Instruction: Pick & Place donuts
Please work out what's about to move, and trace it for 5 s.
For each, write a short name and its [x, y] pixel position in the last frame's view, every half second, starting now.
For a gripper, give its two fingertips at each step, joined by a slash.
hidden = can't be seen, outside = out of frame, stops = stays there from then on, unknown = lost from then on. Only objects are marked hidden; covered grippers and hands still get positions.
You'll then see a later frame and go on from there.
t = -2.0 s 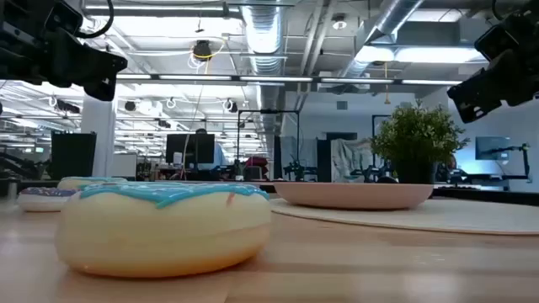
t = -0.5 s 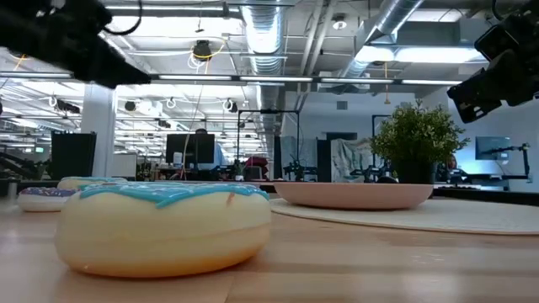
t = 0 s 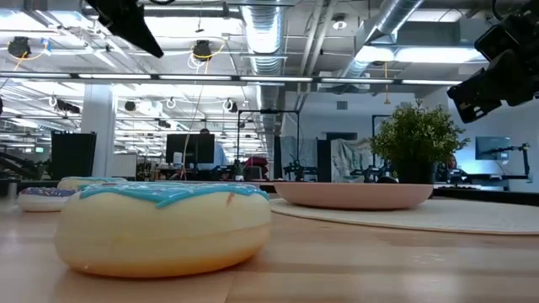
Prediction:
robot's left gripper: [162, 56]/[163, 56] [131, 64]/[133, 59] [118, 119]/[121, 122] [101, 165]/[96, 178] [109, 179]/[103, 190] [107, 180]/[103, 189] [107, 181]/[103, 188] [106, 182]/[103, 187] [106, 182]/[103, 187] [112, 164]/[110, 169] [112, 160]/[110, 165]

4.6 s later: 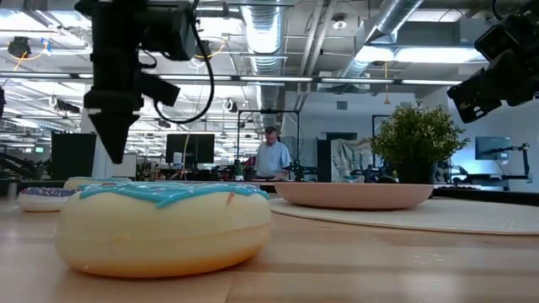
blue-iced donut: [99, 189] [99, 189] [99, 189] [99, 189] [97, 189] [97, 189] [116, 178] [179, 153] [198, 149] [203, 157] [199, 171]
robot's left gripper: [118, 159]/[116, 163] [111, 161]/[110, 165] [100, 175]/[97, 183] [99, 185]/[96, 192] [99, 186]/[97, 191] [99, 187]/[97, 190] [117, 177]/[115, 180] [178, 153]/[180, 154] [192, 151]/[195, 151] [198, 161]/[201, 162] [193, 170]/[195, 171]

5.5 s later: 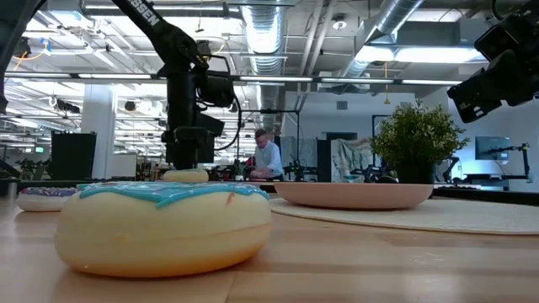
robot's left gripper: [181, 178]/[183, 179] [181, 178]/[184, 179] [181, 178]/[184, 179] [180, 178]/[182, 179] [179, 178]/[183, 180] [184, 152]/[189, 154] [187, 108]/[194, 102] [165, 125]/[169, 115] [159, 123]/[160, 113] [157, 123]/[155, 113] [157, 123]/[154, 113]
robot's right gripper: [450, 98]/[450, 98] [450, 98]/[450, 98] [450, 98]/[450, 98] [450, 98]/[450, 98] [450, 98]/[450, 98] [450, 98]/[450, 98] [450, 98]/[450, 98] [450, 98]/[450, 98] [450, 98]/[450, 98] [447, 90]/[447, 90] [428, 50]/[428, 50]

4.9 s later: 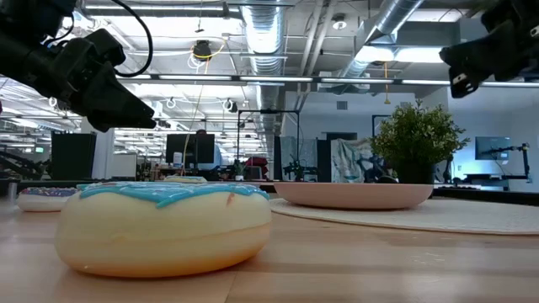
robot's right gripper: [438, 57]/[438, 57] [370, 72]/[370, 72] [316, 123]/[316, 123] [296, 148]/[306, 151] [296, 181]/[314, 182] [301, 188]/[319, 187] [302, 190]/[321, 188] [301, 191]/[318, 190] [304, 191]/[316, 190] [304, 181]/[312, 181] [333, 152]/[340, 155]

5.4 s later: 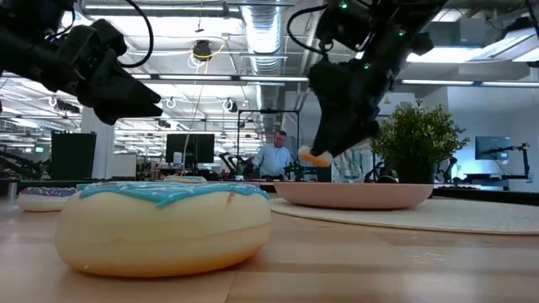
small orange and white food piece: [315, 157] [312, 170] [308, 184] hidden hidden hidden hidden hidden hidden hidden hidden
robot's left gripper: [163, 110]/[161, 99] [164, 110]/[162, 100] [164, 110]/[162, 100] [164, 110]/[162, 100] [166, 103]/[164, 93] [182, 86]/[181, 74] [129, 100]/[123, 86] outside outside outside outside
robot's right gripper: [316, 156]/[323, 161] [306, 181]/[314, 185] [311, 183]/[322, 187] [312, 181]/[325, 186] [331, 110]/[341, 124] [423, 97]/[428, 115] [438, 124]/[443, 136] [438, 130]/[443, 141] [436, 128]/[443, 141] [430, 120]/[438, 136] [429, 116]/[436, 134]

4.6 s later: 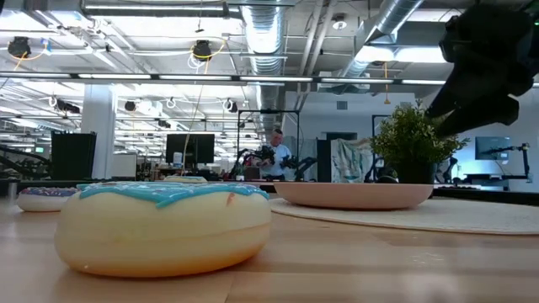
pale yellow donut: hidden hidden hidden hidden [122, 96] [206, 124] [233, 165] [233, 175] [228, 176] [224, 177] [223, 177]
robot's left gripper: outside outside outside outside [84, 118]/[80, 110] [217, 121]/[220, 119] [236, 167]/[239, 169] [228, 176]/[231, 177] [221, 177]/[225, 179] stops
robot's right gripper: [429, 118]/[437, 135] [429, 117]/[436, 134] [429, 117]/[436, 134] [428, 117]/[435, 134] [426, 117]/[431, 131] [423, 116]/[428, 130] [417, 119]/[424, 132] stops

